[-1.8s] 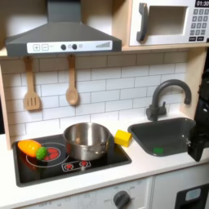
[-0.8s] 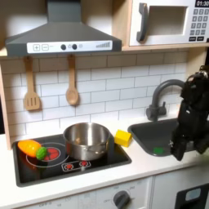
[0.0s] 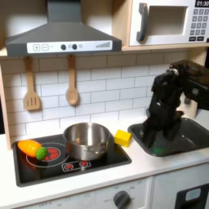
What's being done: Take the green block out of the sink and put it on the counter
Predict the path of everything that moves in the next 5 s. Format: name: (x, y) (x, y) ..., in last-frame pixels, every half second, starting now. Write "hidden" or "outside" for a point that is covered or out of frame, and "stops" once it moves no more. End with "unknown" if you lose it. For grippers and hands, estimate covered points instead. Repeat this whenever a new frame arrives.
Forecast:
gripper: (158, 139) (141, 128) (125, 114) (118, 102) (109, 93) (102, 83) (97, 76) (93, 70) (91, 60) (85, 50) (79, 48)

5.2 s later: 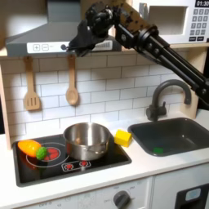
gripper: (78, 48) (75, 46) (74, 46) (74, 47) (80, 53) (101, 68) (127, 87) (146, 104) (168, 123) (186, 134) (192, 136)

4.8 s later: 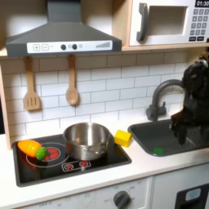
gripper: (191, 136) (192, 137) (190, 137) (190, 137) (190, 137) (183, 134) (172, 127) (161, 110) (156, 95) (153, 79) (152, 68)

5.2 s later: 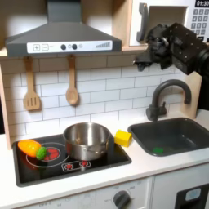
gripper: (151, 64) (148, 56) (143, 51) (144, 45) (142, 44) (143, 43) (143, 42) (143, 42) (143, 42) (142, 43) (143, 44)

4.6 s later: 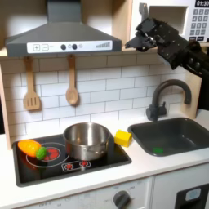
gripper: (142, 44) (143, 44) (144, 45) (147, 57) (148, 70) (148, 82) (148, 91) (147, 98) (143, 103) (128, 102) (114, 105)

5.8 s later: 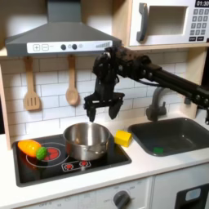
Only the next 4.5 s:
silver metal pot: (87, 141) (87, 141) (87, 141) (87, 141) (87, 141) (87, 141) (87, 141) (86, 142) (82, 143) (80, 143)
gripper: (100, 113) (94, 118) (91, 123) (90, 129) (88, 138) (88, 140) (81, 140) (77, 140) (73, 139) (68, 139)

